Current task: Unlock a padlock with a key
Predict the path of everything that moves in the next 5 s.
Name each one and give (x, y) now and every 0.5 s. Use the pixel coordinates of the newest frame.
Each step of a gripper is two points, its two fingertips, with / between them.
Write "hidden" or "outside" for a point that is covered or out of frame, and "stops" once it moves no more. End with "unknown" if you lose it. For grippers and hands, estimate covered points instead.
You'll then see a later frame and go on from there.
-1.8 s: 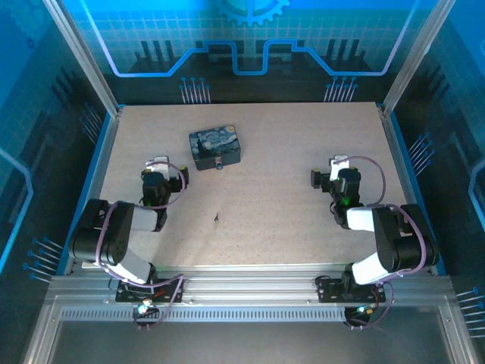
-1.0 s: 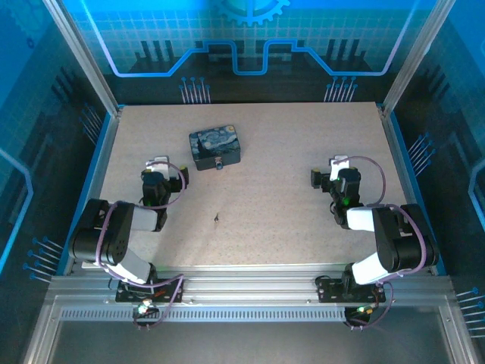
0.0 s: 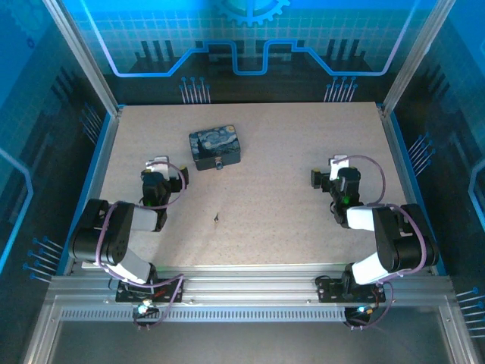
small metal key on a ring: (217, 218) (217, 218) (217, 218) hidden hidden hidden hidden hidden hidden hidden (235, 213)
robot's left gripper: (153, 168)/(179, 167) (160, 161)/(177, 158) (205, 210)/(212, 212) (209, 216)/(216, 217) (211, 215)/(216, 216) (213, 217)/(215, 218) (214, 218)/(214, 218) (220, 218)/(220, 218) (225, 216)/(225, 216) (231, 216)/(231, 216) (230, 216)/(230, 217)
robot's right gripper: (320, 168)/(346, 169) (287, 160)/(307, 158) (255, 195)/(271, 193) (253, 204)/(268, 202) (253, 203)/(268, 201) (254, 205)/(268, 204) (258, 204)/(270, 205) (248, 205)/(258, 209) (243, 208)/(252, 212) (236, 208)/(243, 212) (232, 209)/(238, 212)

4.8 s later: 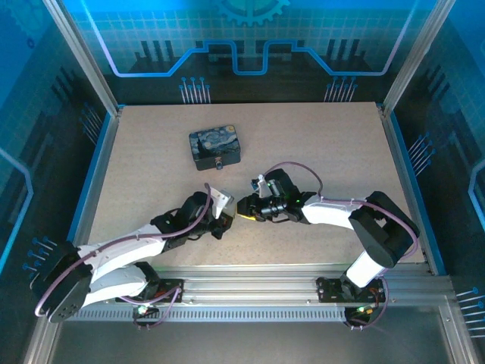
small metal key on a ring: (234, 214) (236, 211) (237, 208) (238, 199) (238, 189) (236, 190) (236, 188) (236, 193) (236, 198) (238, 194) (239, 188)
robot's left gripper: (231, 216)/(231, 216) (231, 216)/(231, 216) (227, 214)/(232, 217) (218, 202)/(229, 208) (231, 188)/(237, 194) (237, 181)/(237, 181) (233, 187)/(233, 187) (233, 194)/(233, 194) (235, 198)/(235, 198) (226, 187)/(233, 194) (230, 184)/(235, 190)
robot's right gripper: (235, 209)/(241, 212) (231, 210)/(234, 211) (235, 207)/(235, 207) (244, 186)/(244, 186) (238, 176)/(238, 176) (238, 175)/(238, 175) (242, 171)/(249, 166) (238, 194)/(241, 186) (235, 191)/(236, 190) (241, 184)/(241, 184) (243, 177)/(243, 177)

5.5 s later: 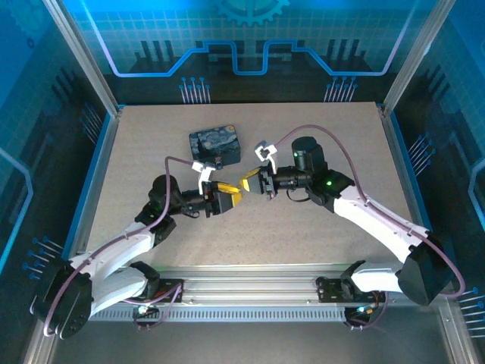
small metal key on a ring: (239, 188) (239, 188) (239, 189) (239, 189) (239, 189) (231, 192) (216, 198) (201, 203) (195, 206) stops
robot's left gripper: (239, 188)/(242, 193) (238, 184)/(242, 191) (238, 186)/(239, 186) (236, 183)/(237, 185) (236, 184)/(238, 186) (238, 186)/(238, 186) (222, 189)/(222, 189) (191, 202)/(191, 202) (189, 206)/(189, 206) stops
robot's right gripper: (241, 178)/(241, 178) (241, 179)/(241, 179) (241, 179)/(241, 179) (241, 179)/(241, 179) (241, 179)/(241, 179) (241, 177)/(241, 177) (239, 176)/(249, 171) (213, 176)/(229, 171) (207, 167)/(222, 165) (209, 164)/(225, 162) (214, 163)/(230, 162)

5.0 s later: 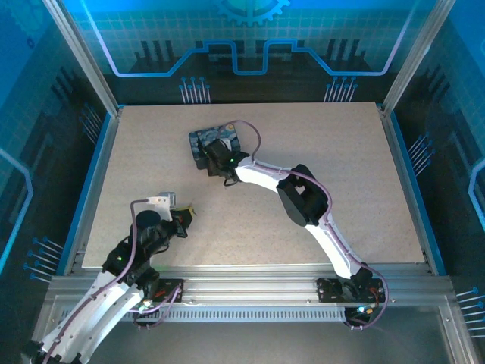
small metal key on a ring: (192, 208) (193, 210) (194, 211) (202, 212) (214, 216) (225, 211) (231, 203) (231, 199) (230, 198) (229, 199) (226, 201)
blue painted tin box: (215, 146) (215, 144) (219, 147) (227, 157) (232, 167) (234, 172) stops
robot's left gripper: (187, 208)/(187, 208) (188, 210)/(188, 210) (188, 211)/(188, 211) (196, 212)/(196, 212) (209, 213)/(209, 213) (224, 213)/(224, 213) (226, 198)/(226, 198) (228, 199)/(228, 199) (227, 194)/(227, 194) (226, 195)/(226, 195) (223, 200)/(223, 200)
robot's right gripper: (214, 163)/(229, 162) (216, 160)/(221, 159) (221, 162)/(224, 161) (235, 173)/(238, 172) (237, 181)/(239, 181) (240, 187)/(242, 187) (239, 182)/(240, 183) (237, 182)/(238, 182) (236, 179)/(236, 179) (237, 179)/(244, 180) (236, 192)/(248, 190)

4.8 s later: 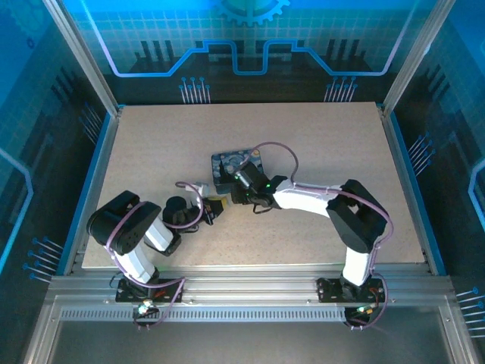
robot's right gripper: (237, 191)/(248, 190) (237, 189)/(249, 188) (236, 187)/(248, 186) (238, 185)/(242, 184) stops

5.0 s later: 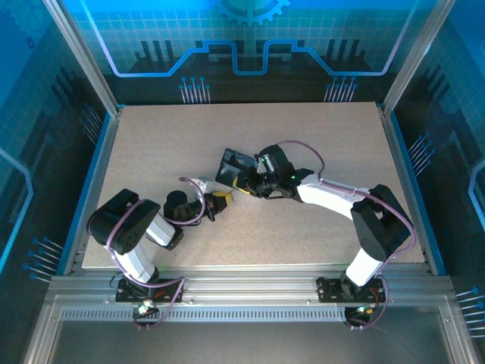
small metal key on a ring: (232, 196) (232, 195) (232, 195) (232, 194) (232, 194) (234, 195) (235, 197) (238, 202) (240, 207) (242, 212) (245, 216)
blue painted tin box: (241, 172) (241, 172) (241, 172) (241, 172) (242, 171) (242, 171) (243, 174) (246, 177) (249, 180) (251, 183) (252, 185)
robot's left gripper: (229, 193)/(229, 193) (229, 193)/(229, 193) (229, 193)/(229, 193) (229, 192)/(229, 192) (230, 191)/(230, 191) (232, 193)/(232, 193) (233, 194)/(233, 194) (235, 195)/(235, 195) (237, 204)/(237, 204) (241, 211)/(241, 211) (243, 215)/(243, 215)
robot's right gripper: (237, 182)/(239, 184) (237, 182)/(239, 184) (237, 182)/(239, 183) (236, 181)/(238, 183) (236, 181)/(238, 182) (237, 183)/(240, 184) (238, 186)/(241, 187) (238, 187)/(241, 189) (237, 197)/(246, 202) (245, 202)/(256, 209) (245, 199)/(252, 206)

